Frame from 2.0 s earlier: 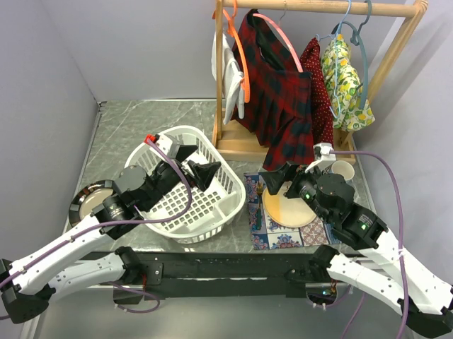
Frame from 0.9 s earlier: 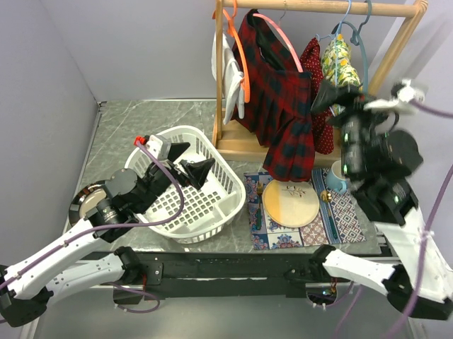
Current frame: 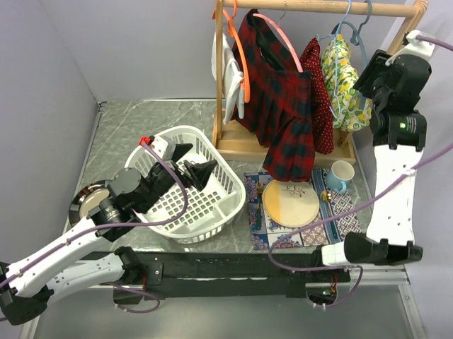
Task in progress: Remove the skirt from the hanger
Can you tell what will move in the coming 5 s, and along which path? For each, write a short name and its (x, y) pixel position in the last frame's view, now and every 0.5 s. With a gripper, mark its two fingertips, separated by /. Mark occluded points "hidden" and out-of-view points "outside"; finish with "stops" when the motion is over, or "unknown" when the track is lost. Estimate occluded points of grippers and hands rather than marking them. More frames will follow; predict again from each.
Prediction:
lemon print skirt: (346, 88) (346, 88) (345, 86) (348, 85) (355, 87) (370, 98) (378, 72) (287, 65) (233, 123) (213, 147) (206, 162)
grey-blue plastic hanger: (355, 55) (355, 55) (361, 53) (368, 51) (386, 56) (410, 75) (417, 54) (338, 43) (245, 97) (216, 119) (213, 122)
robot's left gripper: (192, 144)/(216, 159) (193, 144)/(217, 160) (193, 145)/(217, 160) (193, 145)/(217, 160) (193, 144)/(216, 160) (190, 143)/(214, 159) (188, 143)/(212, 158) (183, 143)/(208, 158) (140, 132)/(165, 147) (166, 154)/(188, 169) (180, 153)/(204, 166)
robot's right gripper: (363, 71)/(381, 78) (355, 71)/(371, 75) (361, 71)/(364, 72) (368, 68)/(371, 69) (381, 79)/(384, 80) (397, 99)/(401, 101) (404, 88)/(408, 90) (363, 81)/(366, 80) (286, 128)/(287, 126) (252, 153)/(253, 151) (249, 150)/(250, 148)

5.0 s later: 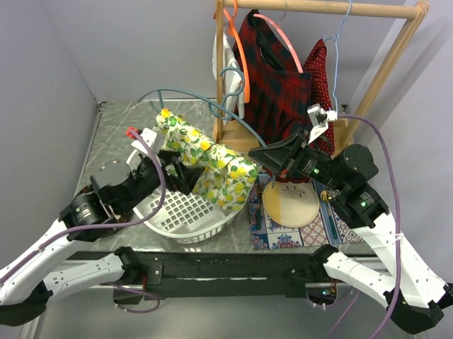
lemon print skirt: (205, 164) (205, 165) (201, 171) (193, 179) (185, 187) (182, 192) stops
grey-blue plastic hanger: (212, 121) (216, 125) (225, 127) (236, 127) (248, 127) (265, 109) (293, 72) (372, 55) (419, 87) (384, 92) (383, 87)
robot's left gripper: (180, 153)/(204, 165) (190, 155)/(190, 155) (145, 147)/(145, 147) (107, 141)/(107, 141) (162, 145)/(162, 145) (178, 170)/(188, 169) (159, 144)/(187, 143) (156, 150)/(186, 153) (157, 149)/(187, 152) (158, 149)/(188, 153) (161, 150)/(190, 154)
robot's right gripper: (249, 150)/(250, 149) (253, 155)/(253, 154) (261, 157)/(263, 156) (270, 152)/(272, 151) (274, 153)/(276, 152) (279, 152)/(281, 151) (308, 111)/(311, 110) (357, 100)/(361, 101) (403, 122)/(406, 124) (367, 121)/(371, 122) (375, 111)/(378, 112)

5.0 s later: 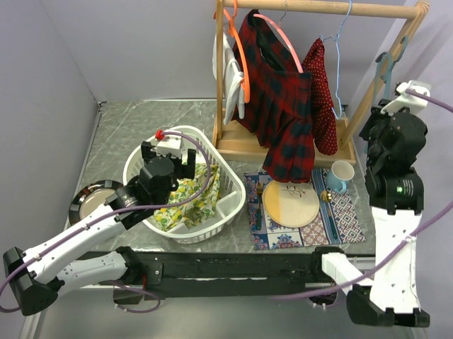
grey-blue plastic hanger: (384, 88) (366, 69) (369, 51) (369, 55) stops
robot's right gripper: (375, 112)/(378, 113) (366, 87)/(370, 88) (370, 72)/(374, 72) (365, 73)/(368, 74) (365, 81)/(393, 90) (357, 92)/(374, 98) (336, 90)/(348, 94) (337, 93)/(351, 97) (336, 84)/(348, 86) (327, 83)/(338, 85) (327, 85)/(335, 86)

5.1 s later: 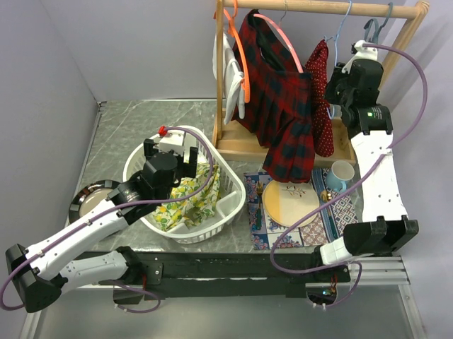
red polka dot skirt: (319, 99) (319, 98) (326, 81) (334, 103) (333, 104) (319, 100) (275, 110) (235, 127) (212, 144) (211, 158) (179, 157)
light blue wire hanger: (334, 62) (338, 61) (352, 53) (371, 72) (379, 67) (365, 46) (314, 49) (238, 64) (211, 80) (211, 101) (224, 112)
robot's left gripper: (163, 150)/(191, 154) (163, 150)/(191, 154) (162, 150)/(190, 154) (160, 149)/(188, 153) (159, 149)/(188, 153) (160, 149)/(188, 154) (146, 136)/(173, 147) (150, 142)/(173, 158) (172, 140)/(193, 155) (198, 147)/(198, 147) (143, 128)/(143, 128)
robot's right gripper: (327, 86)/(333, 87) (332, 84)/(332, 84) (346, 79)/(346, 79) (357, 102)/(357, 102) (371, 111)/(371, 111) (361, 83)/(361, 83) (325, 93)/(325, 93) (256, 108)/(256, 108) (238, 121)/(238, 121) (232, 136)/(232, 136) (244, 149)/(244, 149)

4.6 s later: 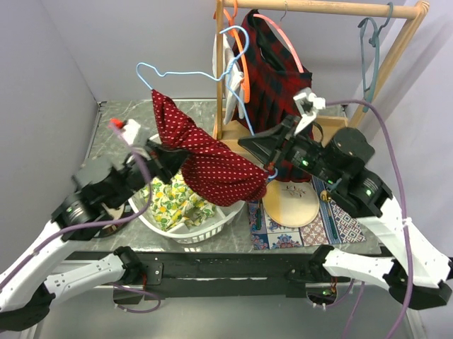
red polka dot skirt: (208, 157) (171, 157) (134, 157) (144, 168) (167, 182) (187, 194) stops
light blue wire hanger: (211, 103) (227, 114) (243, 125) (249, 120) (255, 114) (266, 101) (323, 53) (351, 66) (347, 66) (340, 54) (335, 51)
robot's left gripper: (190, 147)/(190, 147) (133, 126)/(133, 126) (115, 121)/(115, 121) (165, 140)/(165, 140) (175, 183)/(176, 183) (160, 156)/(186, 151) (177, 139)/(205, 145) (186, 153)/(213, 165) (183, 151)/(210, 164) stops
robot's right gripper: (240, 137)/(240, 137) (246, 152)/(246, 152) (257, 156)/(257, 156) (265, 157)/(265, 157) (273, 160)/(273, 160) (275, 135)/(275, 135) (320, 92)/(320, 92) (338, 114)/(338, 114) (333, 100)/(333, 100) (338, 78)/(338, 78) (334, 70)/(334, 70)

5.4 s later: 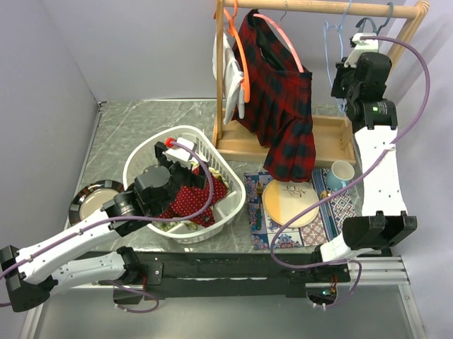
red plaid skirt: (277, 99) (277, 99) (277, 99) (277, 99) (276, 98) (275, 98) (277, 101) (280, 99) (285, 109) (291, 136) (290, 140)
pink hanger: (280, 37) (280, 37) (280, 37) (280, 37) (280, 36) (281, 35) (284, 37) (290, 35) (299, 45) (309, 69) (313, 72)
robot's left gripper: (181, 150)/(208, 161) (179, 149)/(207, 160) (175, 148)/(203, 158) (174, 148)/(202, 158) (174, 148)/(203, 158) (175, 148)/(203, 158) (174, 148)/(203, 158) (174, 148)/(203, 158) (174, 148)/(203, 158) (195, 138)/(221, 152) (238, 137)/(258, 157)
robot's right gripper: (337, 80)/(337, 80) (335, 85)/(351, 88) (338, 76)/(360, 79) (295, 67)/(314, 67) (284, 63)/(299, 60) (284, 58)/(288, 58) (289, 57)/(292, 57) (292, 55)/(295, 55) (299, 62)/(303, 62) (315, 93)/(319, 93) (310, 105)/(313, 106)

